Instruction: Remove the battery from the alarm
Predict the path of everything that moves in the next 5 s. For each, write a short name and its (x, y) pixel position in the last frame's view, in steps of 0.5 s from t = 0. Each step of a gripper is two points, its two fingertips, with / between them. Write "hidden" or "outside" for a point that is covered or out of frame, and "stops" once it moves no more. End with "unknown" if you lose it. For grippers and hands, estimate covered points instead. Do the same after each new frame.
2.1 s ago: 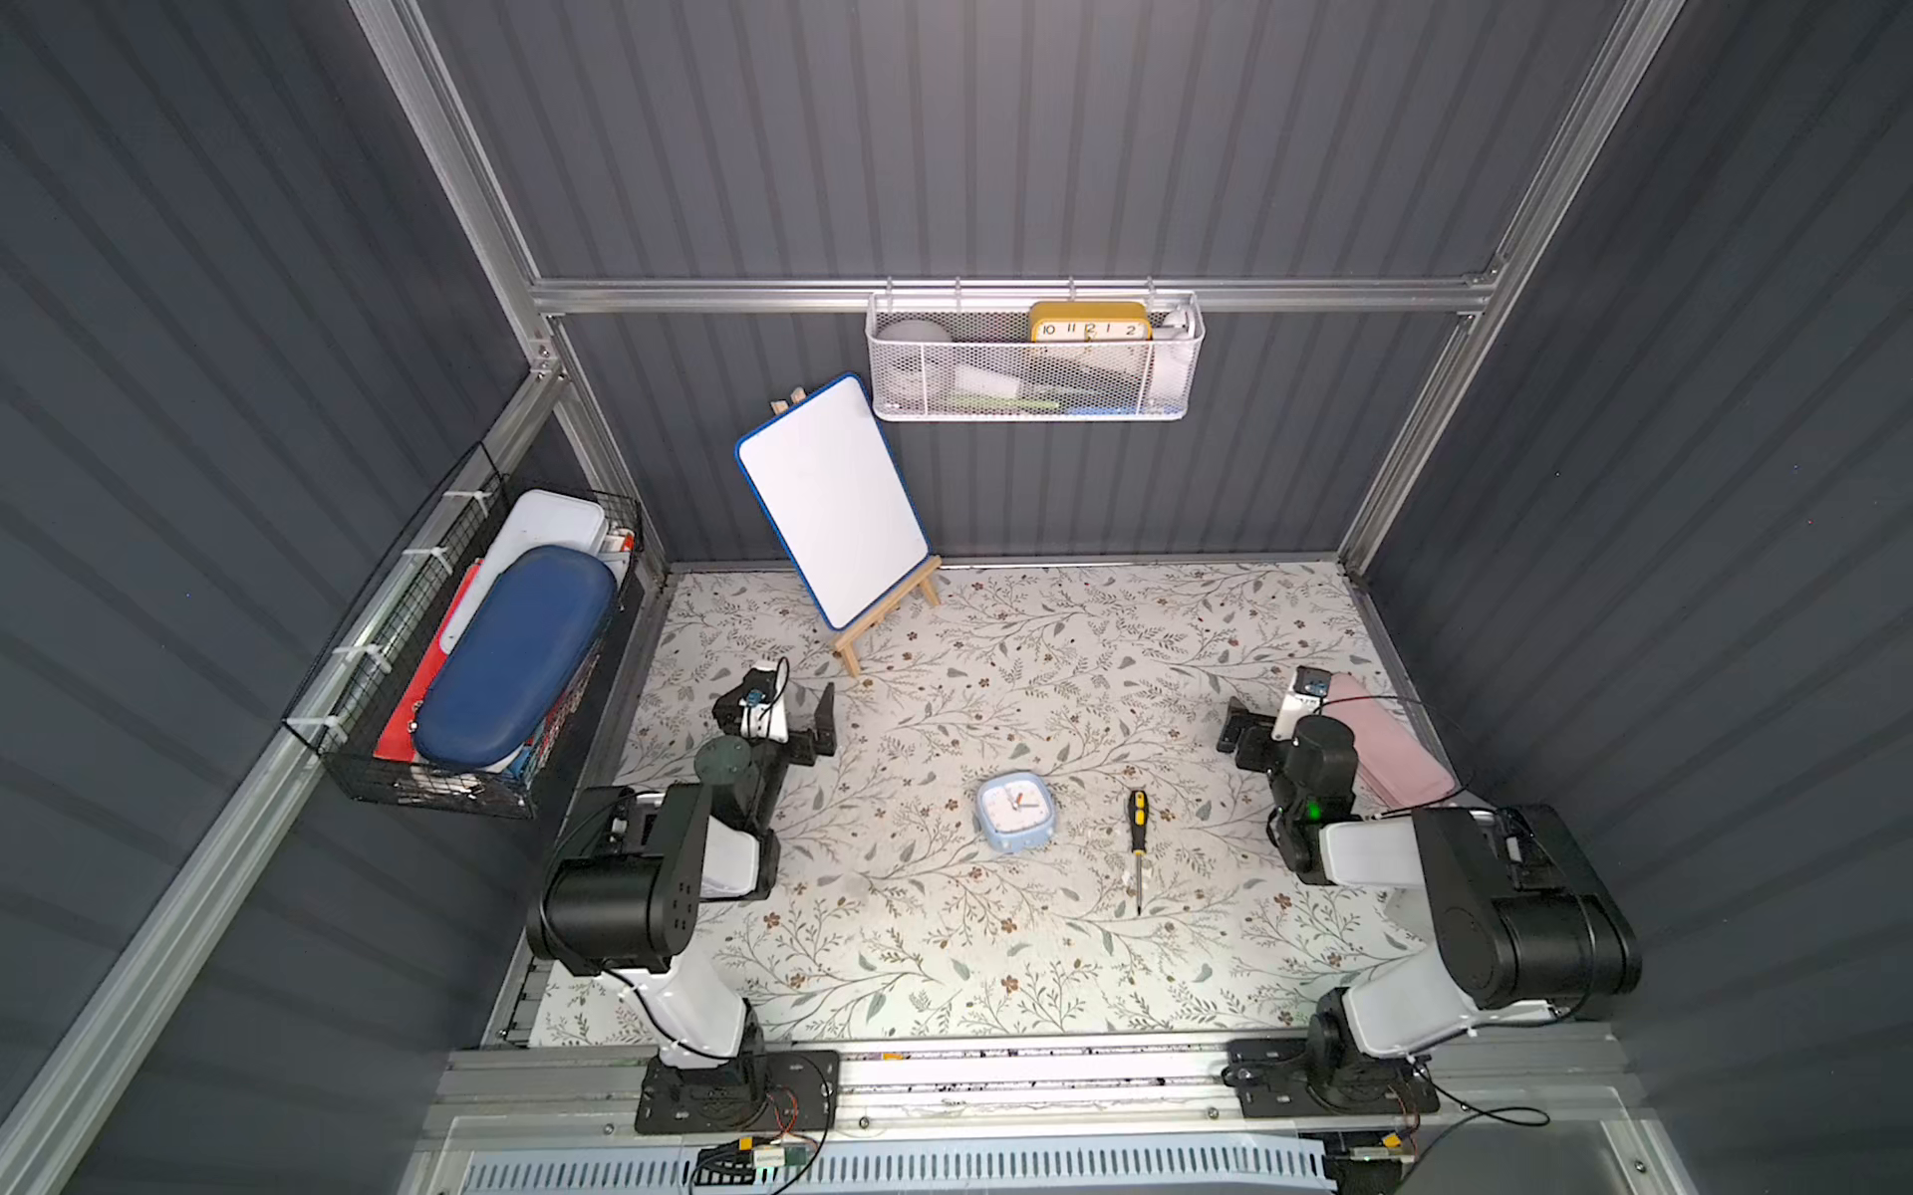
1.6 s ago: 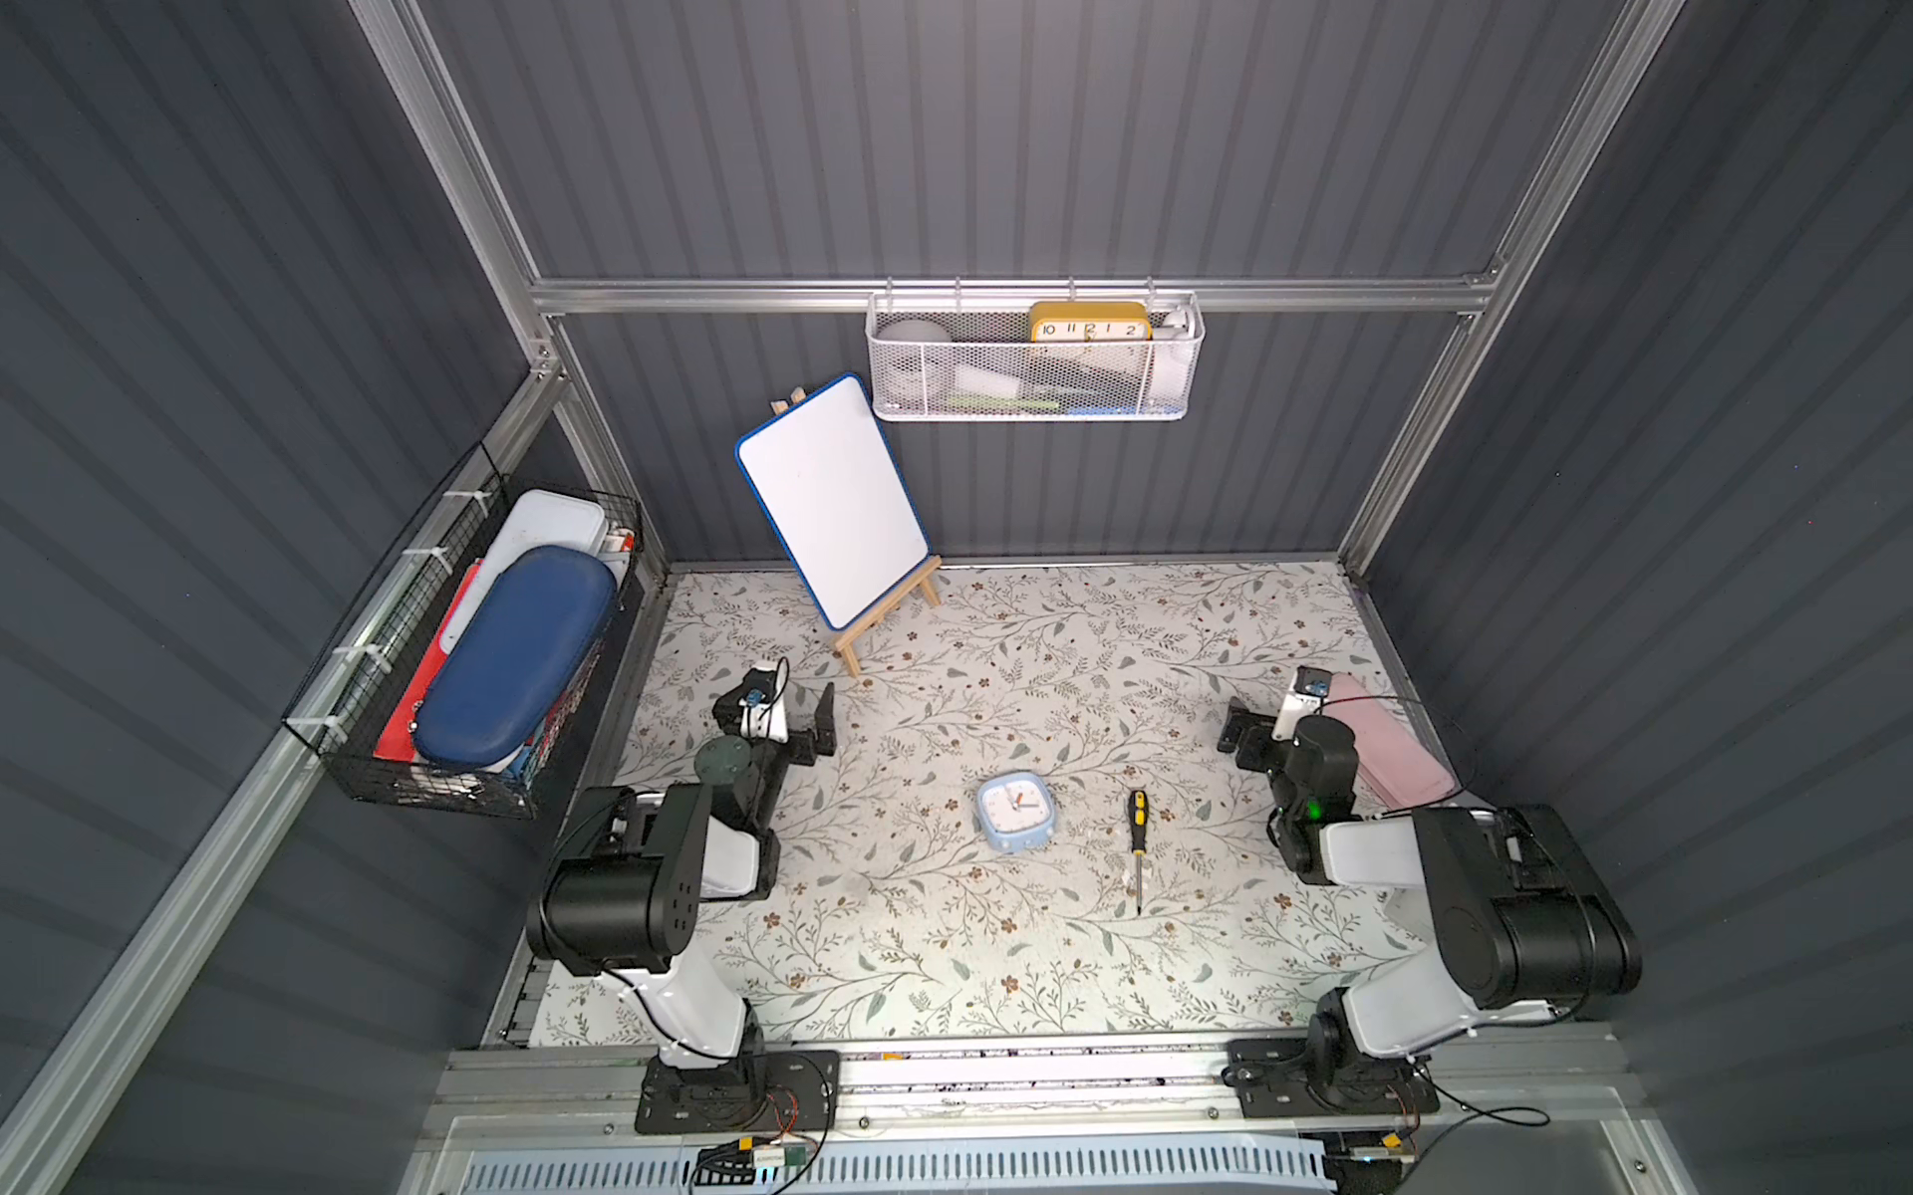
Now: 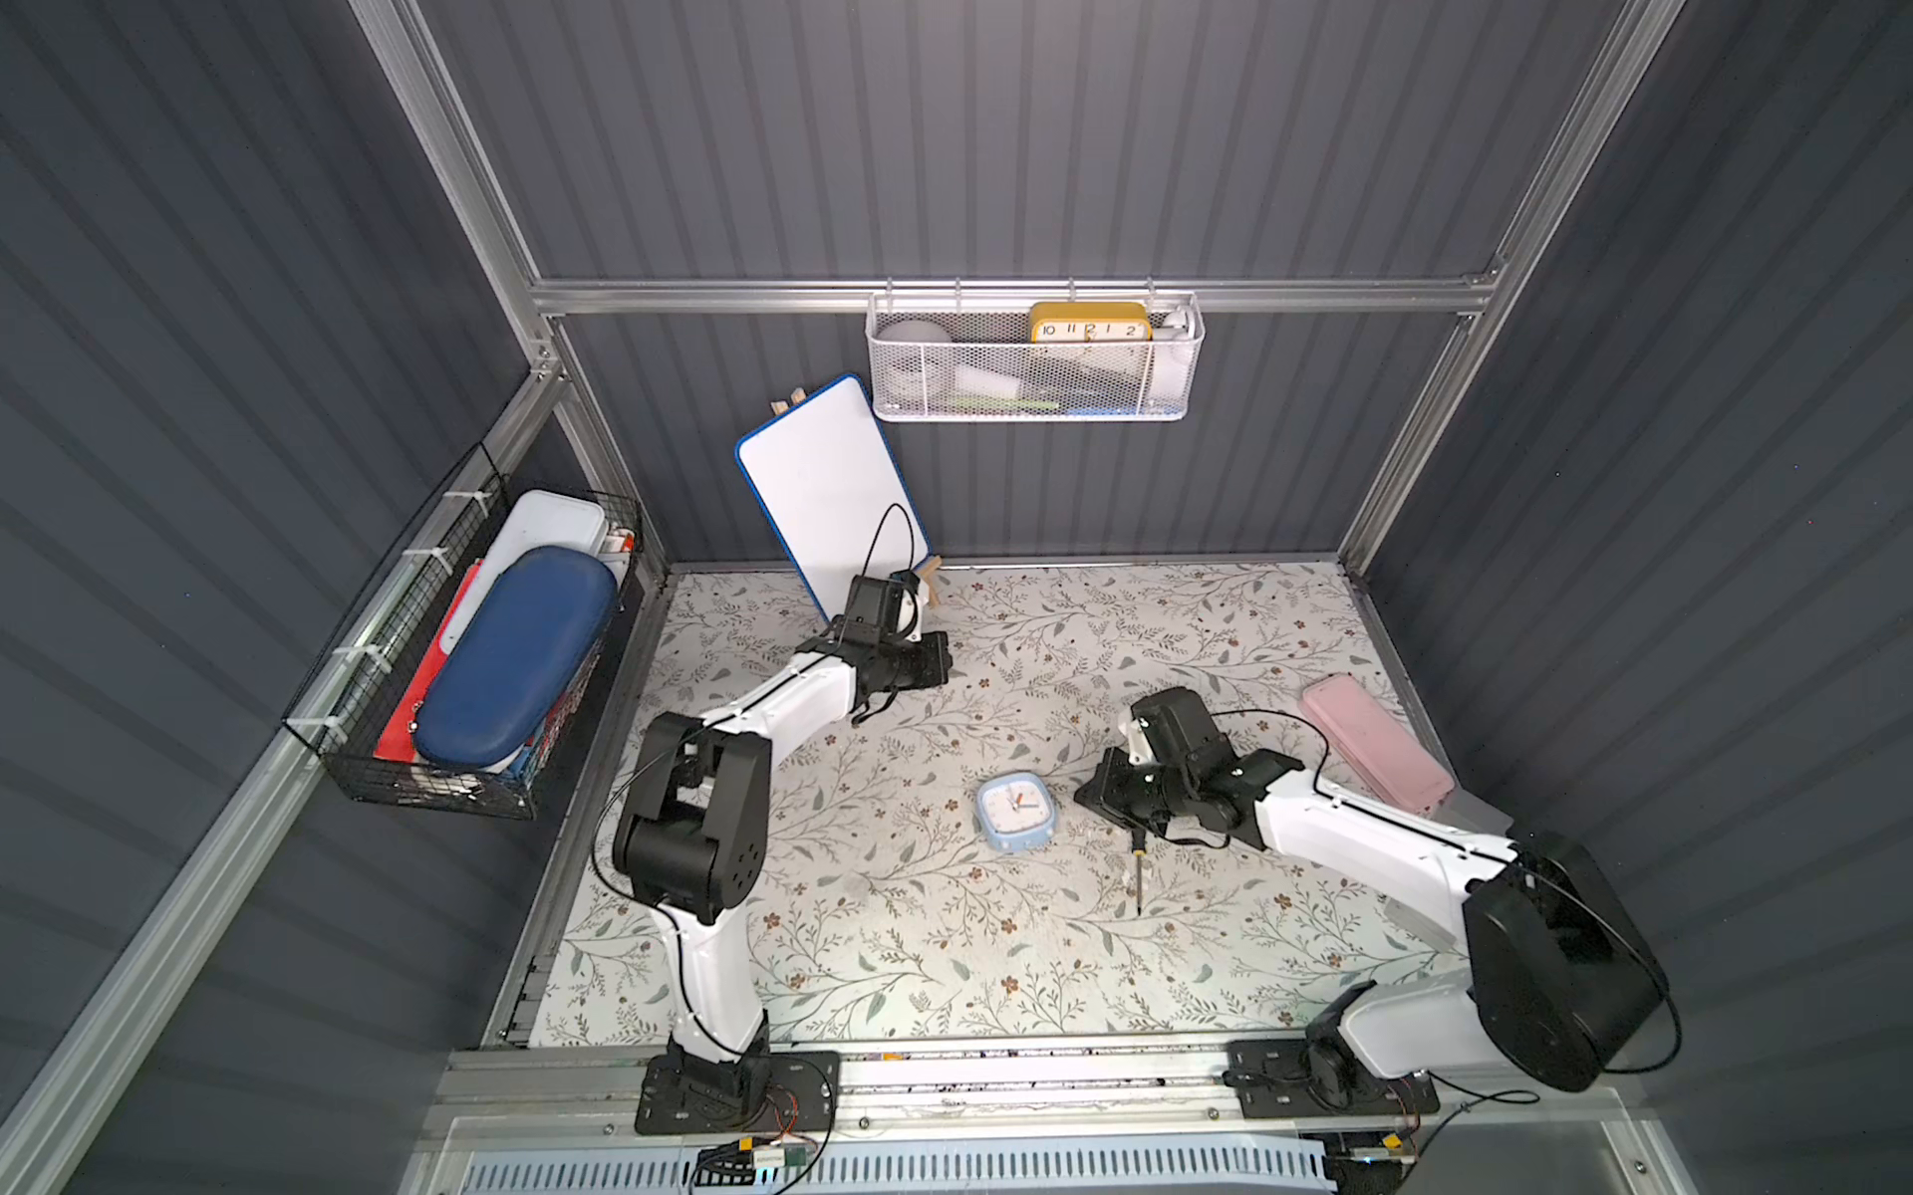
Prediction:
robot's left gripper: (946, 655)/(948, 655) (995, 696)/(996, 696) (985, 743)/(986, 743) (988, 759)/(989, 759) (990, 787)/(991, 787) (970, 789)/(971, 789) (985, 789)/(986, 789) (982, 820)/(983, 820) stops
robot's right gripper: (1077, 797)/(1079, 798) (1059, 830)/(1061, 832) (1051, 859)/(1053, 860) (1046, 849)/(1048, 851) (1064, 836)/(1066, 838) (1056, 812)/(1102, 834) (1037, 835)/(1077, 857) (1028, 833)/(1065, 854) (1023, 827)/(1050, 845) (1022, 819)/(1041, 832) (1030, 819)/(1051, 826)

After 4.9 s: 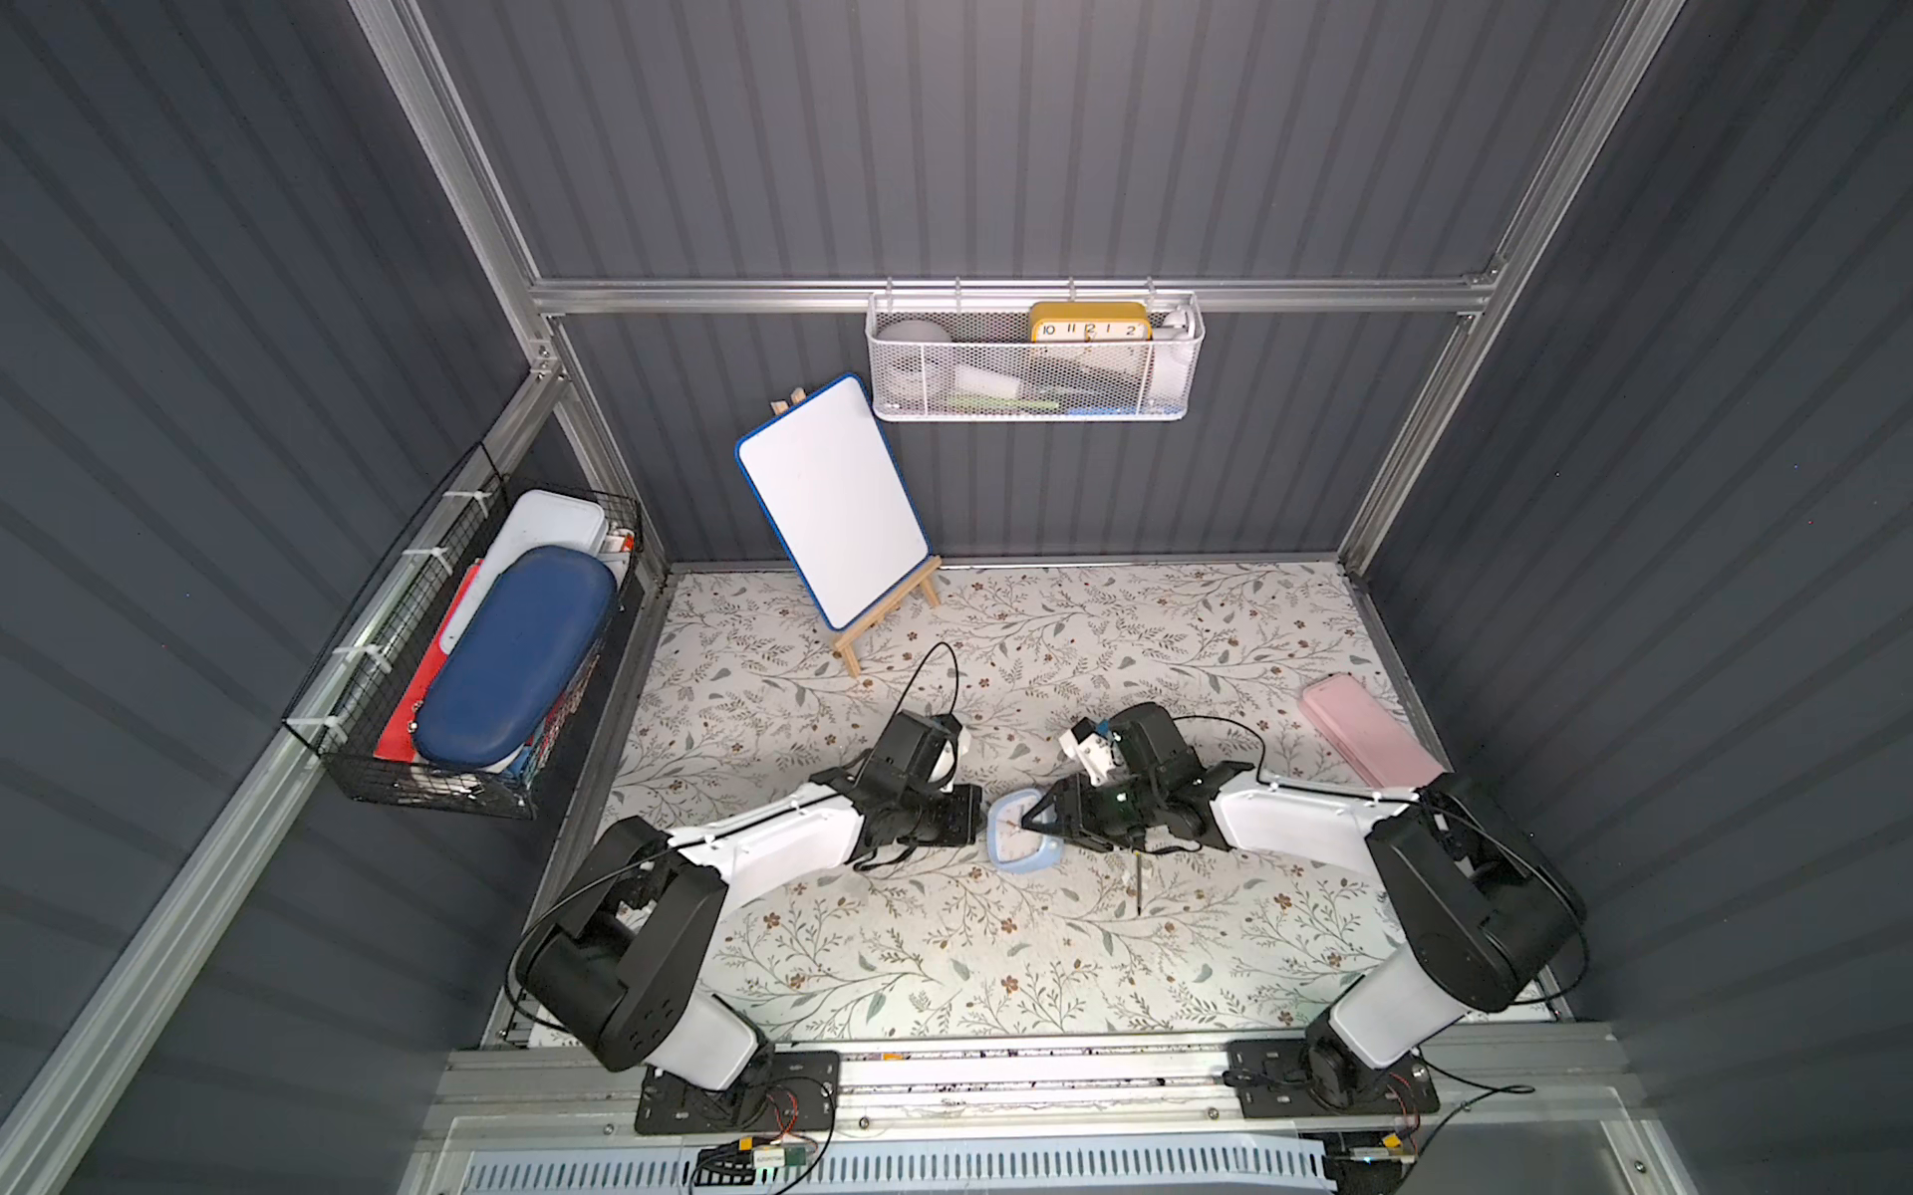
light blue alarm clock: (1022, 828) (1045, 792) (1052, 795) hidden (1064, 822) hidden hidden (1058, 833) (1050, 833) (1039, 847) (1037, 851)
robot's left gripper: (980, 816)/(982, 816) (919, 763)/(923, 762) (905, 753)/(908, 753) (893, 753)/(896, 752) (888, 749)/(890, 748) (882, 754)/(888, 753) (908, 739)/(910, 739) (1020, 722)/(1021, 722) (1035, 764)/(1036, 764) (999, 812)/(1000, 812) (985, 803)/(987, 804)
robot's right gripper: (1025, 824)/(1044, 832) (1042, 780)/(1071, 775) (1076, 781)/(1100, 759) (1057, 808)/(1076, 784) (1056, 828)/(1075, 803) (1034, 870)/(1064, 831) (1073, 805)/(1084, 799) (1115, 867)/(1118, 867) (1096, 842)/(1099, 842) (1052, 803)/(1055, 803) (1101, 868)/(1104, 867)

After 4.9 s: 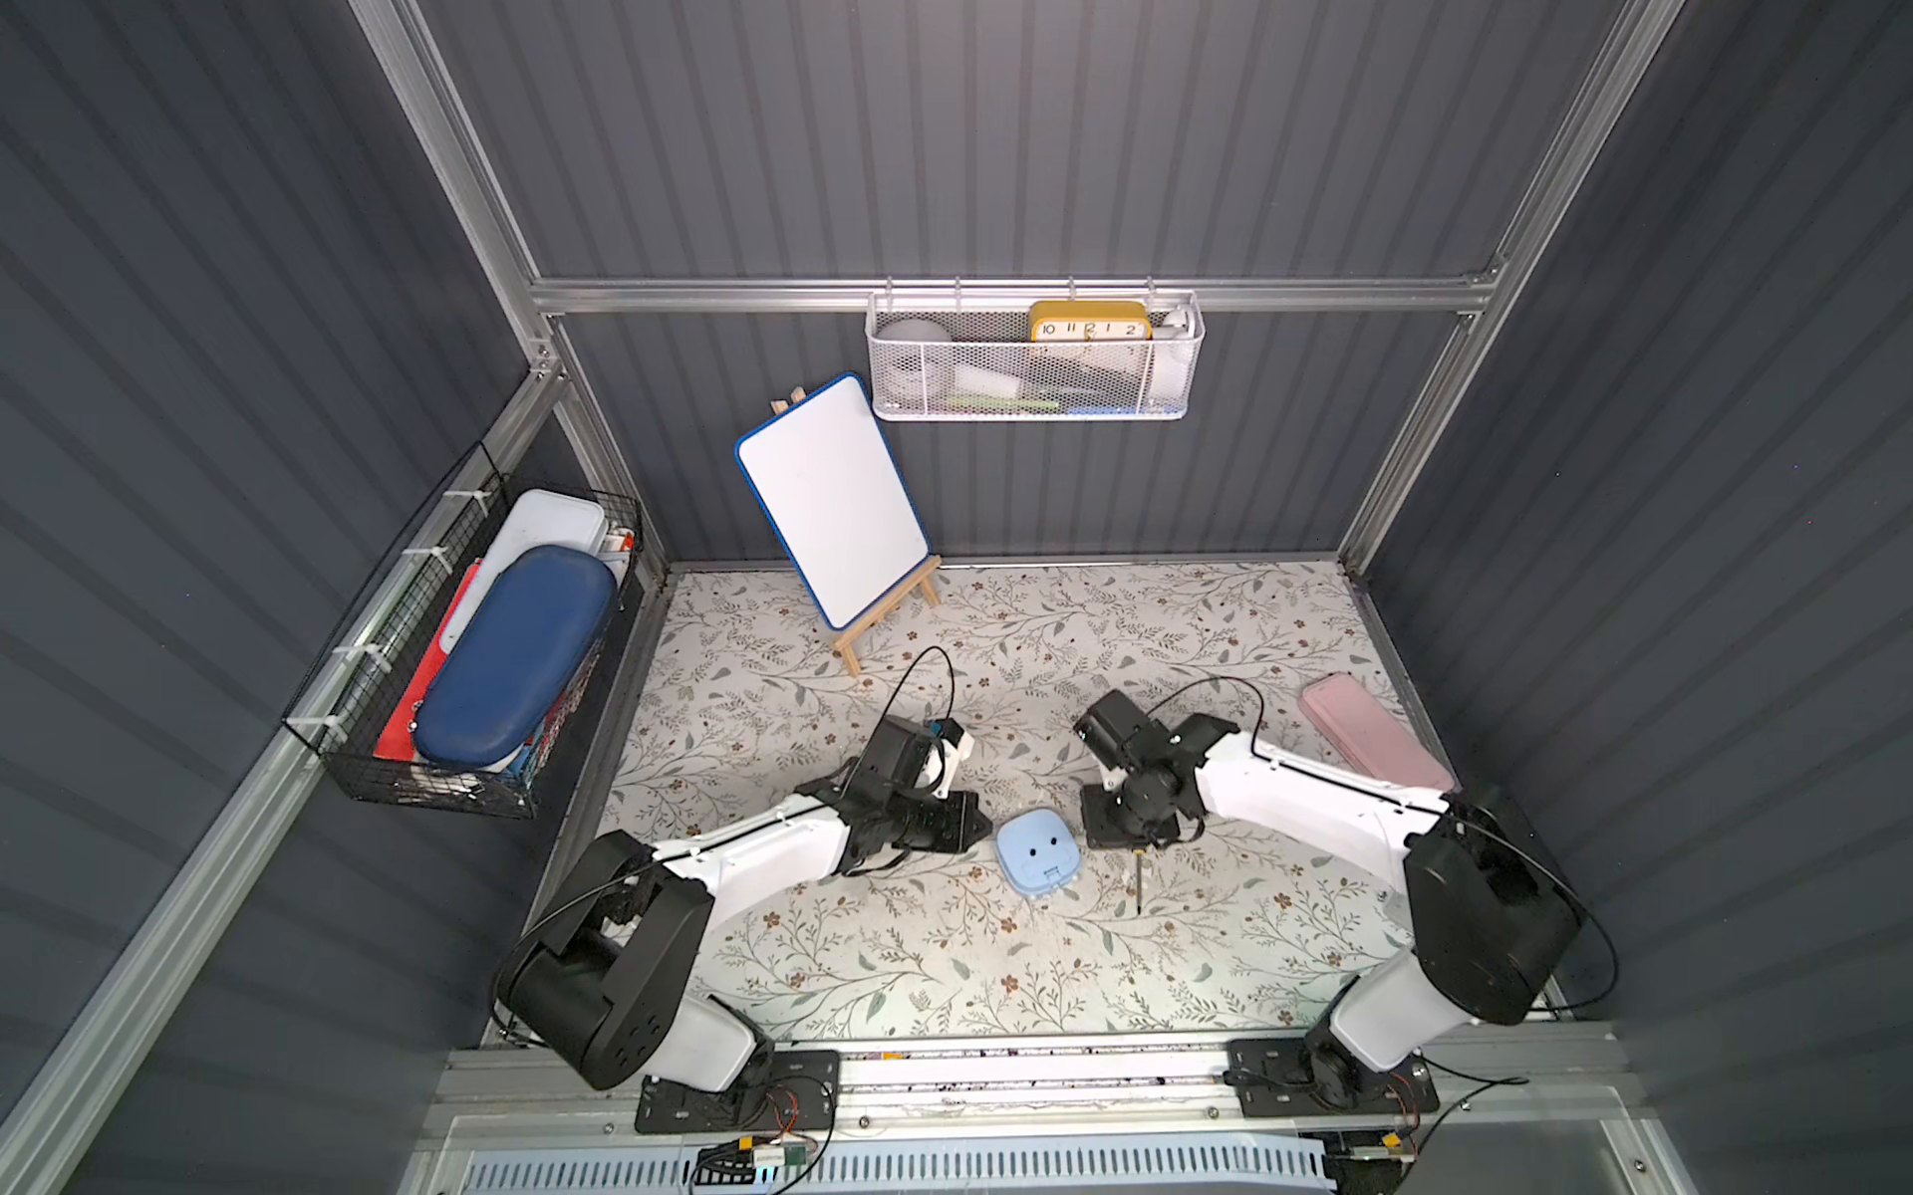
robot's left gripper: (985, 822)/(986, 822) (999, 778)/(1000, 779) (1000, 821)/(1002, 821) (989, 864)/(990, 864) (985, 826)/(986, 826) (983, 816)/(1004, 817) (989, 844)/(1006, 844) stops
robot's right gripper: (1100, 838)/(1103, 838) (1076, 897)/(1079, 897) (1073, 890)/(1076, 890) (1071, 859)/(1073, 860) (1098, 856)/(1104, 856) (1054, 829)/(1083, 828) (1044, 835)/(1068, 835) stops

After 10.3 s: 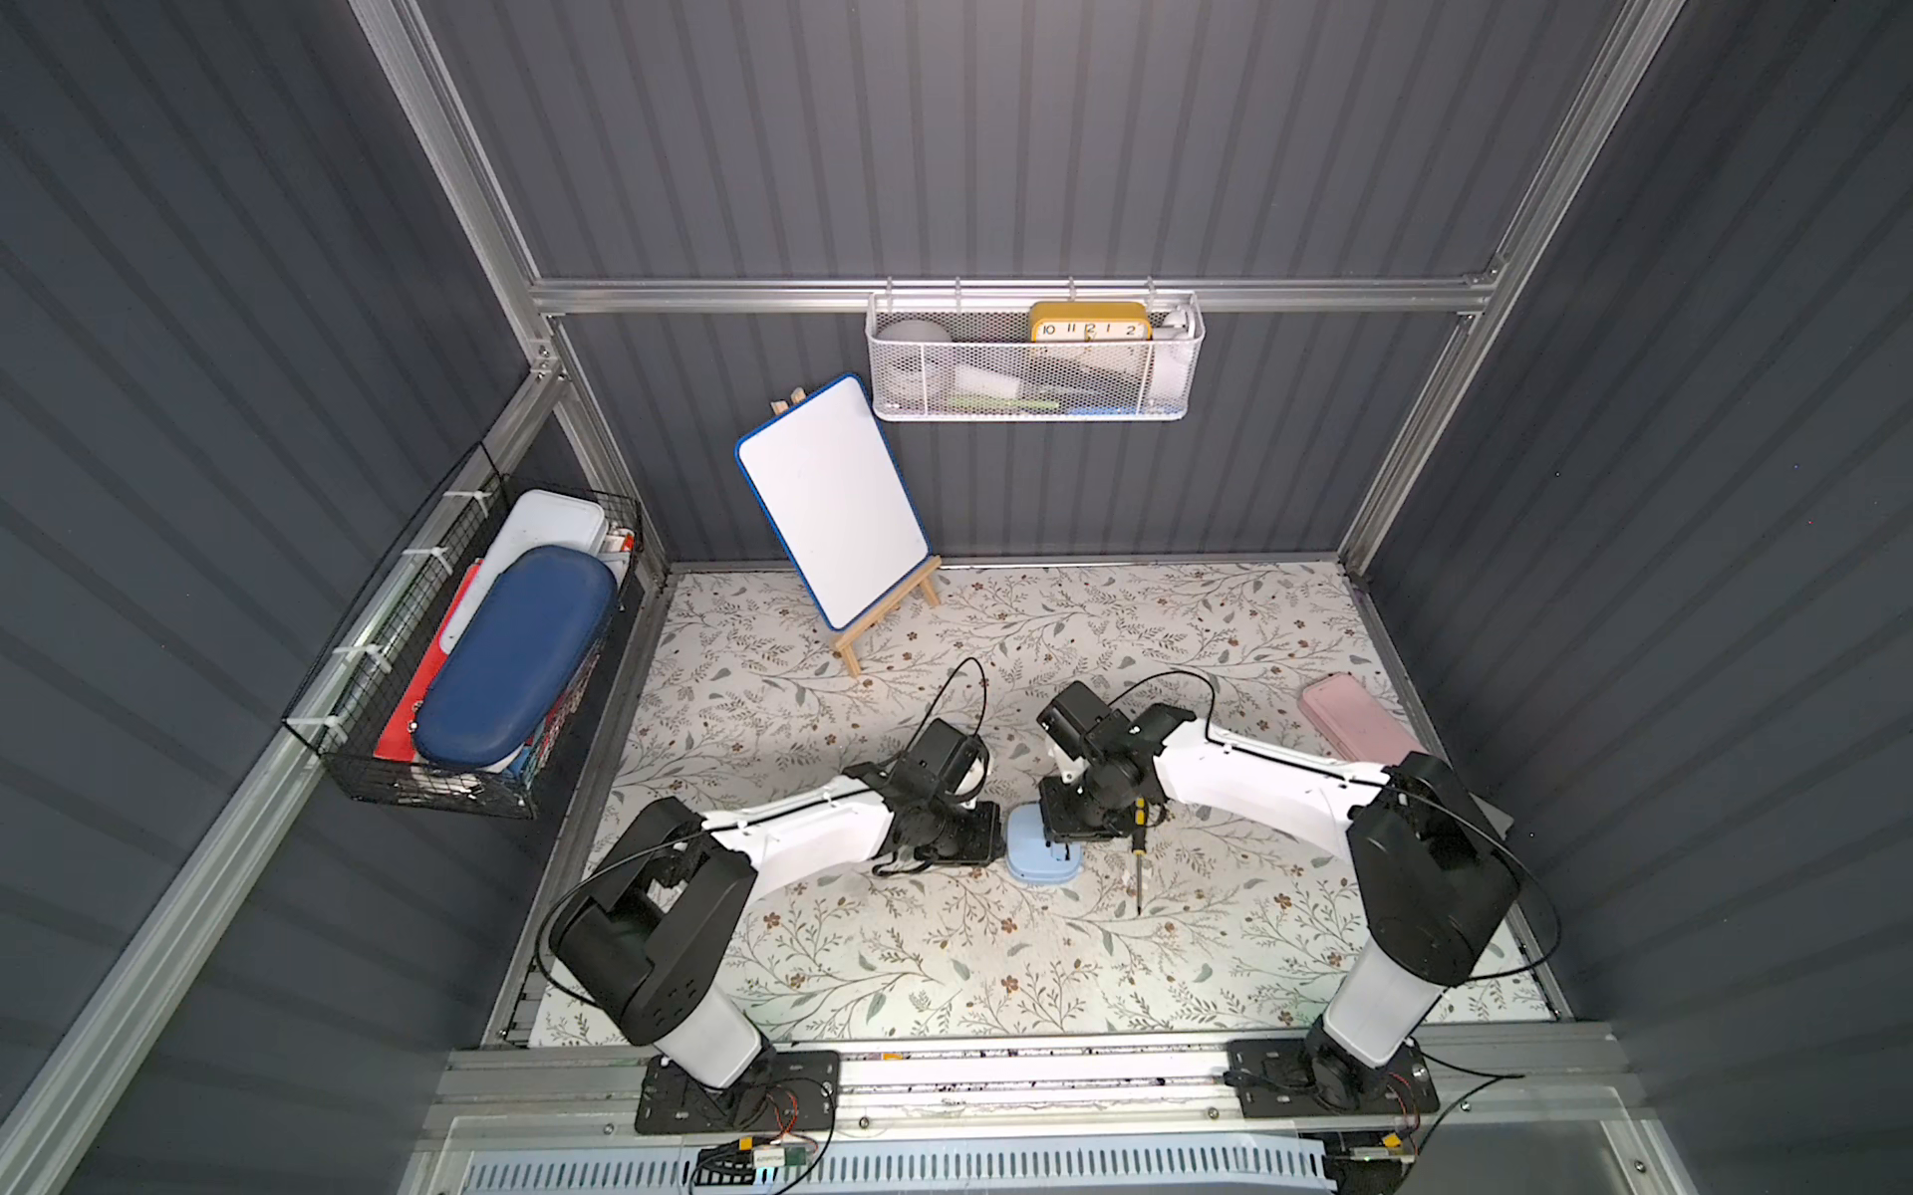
small light blue battery cover: (1061, 836) (1061, 834) (1061, 834) (1061, 834) (1061, 834) (1061, 834) (1059, 829) (1082, 794) (1095, 782) stops
robot's left gripper: (993, 843)/(1001, 844) (993, 843)/(1001, 844) (994, 842)/(1001, 843) (995, 842)/(1000, 843) (995, 842)/(1000, 843) (995, 842)/(1000, 843) (995, 842)/(1001, 843) (995, 842)/(1000, 843) (992, 842)/(1000, 842) (1004, 887)/(1005, 887) (1036, 898)/(1037, 898)
robot's right gripper: (1045, 835)/(1063, 835) (1045, 831)/(1056, 831) (1048, 830)/(1052, 830) (1061, 810)/(1064, 810) (1041, 834)/(1060, 832) (1042, 835)/(1058, 832) (1048, 831)/(1054, 830) (1072, 795)/(1076, 795) (1082, 777)/(1101, 776) (1061, 749)/(1064, 749) (1047, 805)/(1049, 805)

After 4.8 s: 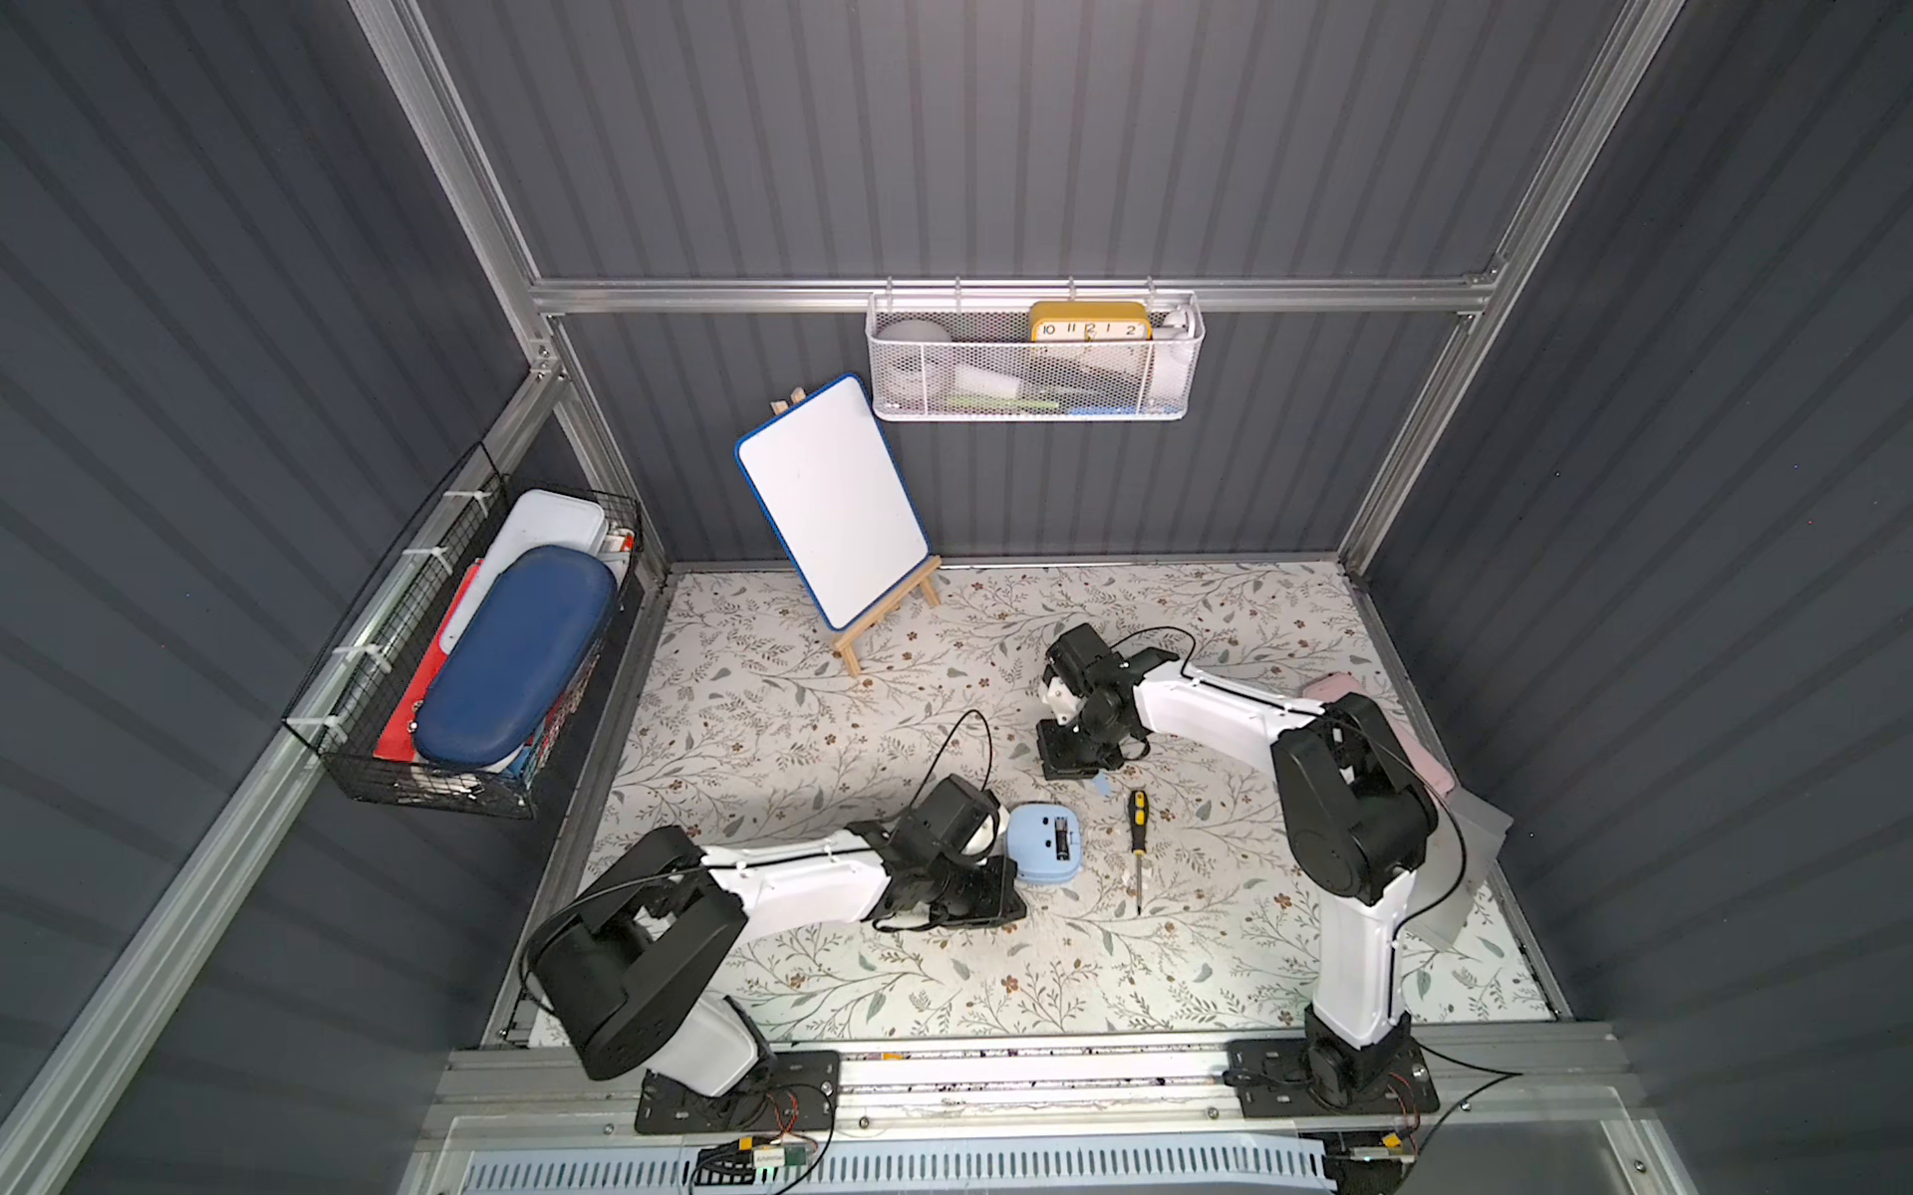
black and yellow screwdriver: (1139, 845) (1139, 845) (1139, 845) (1139, 845) (1137, 839) (1128, 810) (1097, 778) (1073, 765) (1063, 764) (1052, 756) (1049, 738)
robot's left gripper: (1020, 907)/(1021, 907) (1034, 893)/(1035, 893) (1009, 864)/(1010, 864) (994, 822)/(995, 822) (976, 807)/(984, 805) (981, 795)/(998, 794) (1036, 798)/(1065, 813) (1054, 802)/(1078, 819) (1061, 808)/(1064, 810) (1048, 800)/(1051, 802) (1042, 776)/(1046, 778)
robot's right gripper: (1046, 777)/(1048, 777) (1058, 813)/(1060, 813) (1086, 845)/(1088, 845) (1094, 849)/(1105, 848) (1119, 822)/(1163, 820) (1130, 810)/(1147, 811) (1077, 736)/(1093, 742) (1068, 729)/(1083, 737) (1065, 726)/(1079, 733) (1047, 716)/(1082, 734) (1045, 693)/(1064, 704)

